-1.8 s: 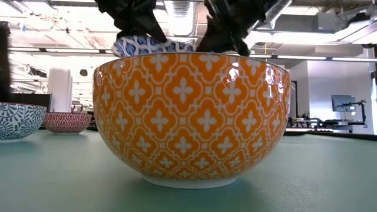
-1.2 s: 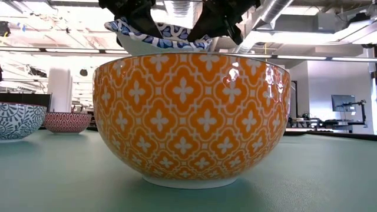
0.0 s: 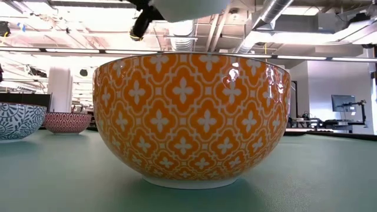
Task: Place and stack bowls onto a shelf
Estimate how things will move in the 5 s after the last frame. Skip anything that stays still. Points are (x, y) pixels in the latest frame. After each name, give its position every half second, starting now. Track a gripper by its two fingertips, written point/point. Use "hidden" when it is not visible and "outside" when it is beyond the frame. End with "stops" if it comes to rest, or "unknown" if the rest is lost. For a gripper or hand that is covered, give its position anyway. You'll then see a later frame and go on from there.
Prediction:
white bowl with blue patterned rim: (190, 2) (219, 1) (226, 58) hidden hidden hidden hidden hidden hidden hidden hidden
robot's left gripper: (186, 18)/(186, 18) (211, 18)/(211, 18) (208, 59)/(208, 59) (209, 89)/(209, 89) (206, 86)/(211, 81) (203, 95)/(208, 94) (197, 78)/(202, 76) (177, 61)/(182, 56) (148, 21)/(151, 7) outside outside
robot's right gripper: outside outside outside (277, 12)/(283, 19) (273, 24)/(279, 29) (273, 25)/(279, 30) (271, 36)/(278, 40) (244, 44)/(252, 54) (230, 26)/(242, 53) outside/(240, 18) outside/(227, 7)

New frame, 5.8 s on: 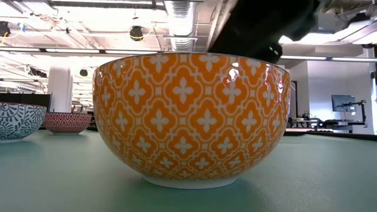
orange patterned bowl: (192, 117) (192, 117) (201, 118) (217, 106) (196, 106) (184, 63) (174, 37) (166, 26) (166, 31) (170, 64) (169, 89)
robot's left gripper: outside outside outside (95, 1)/outside (143, 14)/outside (162, 24)/(165, 7) (157, 26)/(160, 17) (160, 17)/(161, 16) (160, 36)/(160, 36) (157, 60)/(157, 60) (159, 88)/(159, 88)
robot's right gripper: (205, 69)/(209, 85) (208, 97)/(211, 106) (207, 103)/(208, 109) (212, 122)/(213, 124) (200, 89)/(201, 89) (190, 42)/(191, 42) (181, 19)/(182, 19) (174, 12)/(175, 13) (190, 24)/(194, 28) (225, 5)/(229, 11) (261, 39)/(268, 44)

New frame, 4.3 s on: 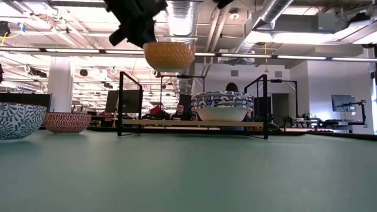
orange patterned bowl: (170, 56) (170, 81) (164, 103) (161, 107) (160, 107) (153, 110) stops
robot's left gripper: (159, 54)/(159, 54) (162, 75)/(162, 75) (159, 97)/(159, 97) (161, 98)/(161, 98) (161, 97)/(162, 97) (154, 87)/(157, 87) (151, 56)/(154, 55) (137, 67)/(140, 66) (129, 60)/(132, 56) (67, 48)/(66, 44) (31, 41)/(27, 37)
robot's right gripper: (214, 1)/(218, 8) (254, 37)/(260, 41) (257, 38)/(266, 43) (252, 40)/(260, 45) (244, 34)/(253, 41) (248, 39)/(257, 45) (257, 71)/(267, 74) (253, 84)/(260, 85) (225, 47)/(234, 56) (158, 35)/(170, 54) (90, 62)/(104, 76)

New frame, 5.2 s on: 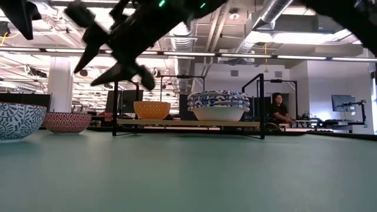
floral bowl with red interior: (8, 121) (8, 121) (8, 121) (45, 90) (81, 59) (101, 48) (109, 51) (117, 54) (133, 45) (137, 39) (136, 35)
robot's left gripper: (32, 37)/(28, 32) (32, 34)/(28, 28) (36, 33)/(34, 27) (38, 34)/(36, 28) (63, 30)/(61, 22) (95, 36)/(95, 31) (98, 47)/(98, 46) (102, 46)/(102, 46) (112, 39)/(112, 39) (122, 46)/(124, 42) (131, 44)/(131, 44)
robot's right gripper: (73, 70)/(89, 83) (45, 99)/(69, 115) (35, 104)/(60, 120) (59, 134)/(66, 138) (114, 72)/(115, 73) (128, 51)/(129, 52) (134, 45)/(136, 45) (138, 43)/(140, 44) (152, 38)/(154, 38) (150, 26)/(152, 27) (149, 17)/(151, 17)

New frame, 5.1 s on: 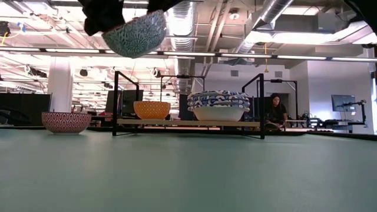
floral bowl with red interior: (135, 35) (152, 46) (155, 70) (156, 88) (153, 99) (153, 104) stops
robot's left gripper: (132, 44)/(132, 44) (142, 50)/(142, 50) (147, 73)/(147, 73) (155, 87)/(155, 87) (152, 99)/(152, 99) (153, 87)/(155, 87) (148, 50)/(151, 49) (118, 19)/(121, 14) outside outside outside
robot's right gripper: (152, 17)/(156, 17) (198, 4)/(206, 7) (212, 14)/(220, 15) (214, 25)/(222, 26) (215, 26)/(223, 27) (214, 25)/(222, 27) (204, 39)/(211, 44) (163, 18)/(174, 33) outside/(135, 1) (125, 14)/(145, 40) (126, 9)/(146, 35)

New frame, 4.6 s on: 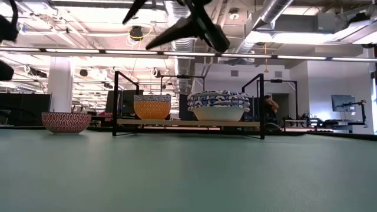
dark blue bowl with yellow interior: hidden hidden (131, 47) (148, 47) (151, 74) (153, 90) (153, 94) stops
robot's left gripper: outside outside (80, 64)/(80, 63) (140, 45)/(140, 45) (150, 77)/(150, 77) (150, 92)/(151, 91) (151, 82)/(154, 82) (132, 69)/(134, 68) (102, 83)/(107, 81) (90, 96)/(96, 96) (89, 98)/(92, 99)
robot's right gripper: (123, 17)/(144, 44) (130, 6)/(148, 29) outside outside (212, 9)/(214, 11) (214, 21)/(216, 22) (219, 25)/(221, 26) (219, 27)/(221, 28) (219, 28)/(221, 29) (219, 28)/(221, 29) (217, 26)/(219, 27)

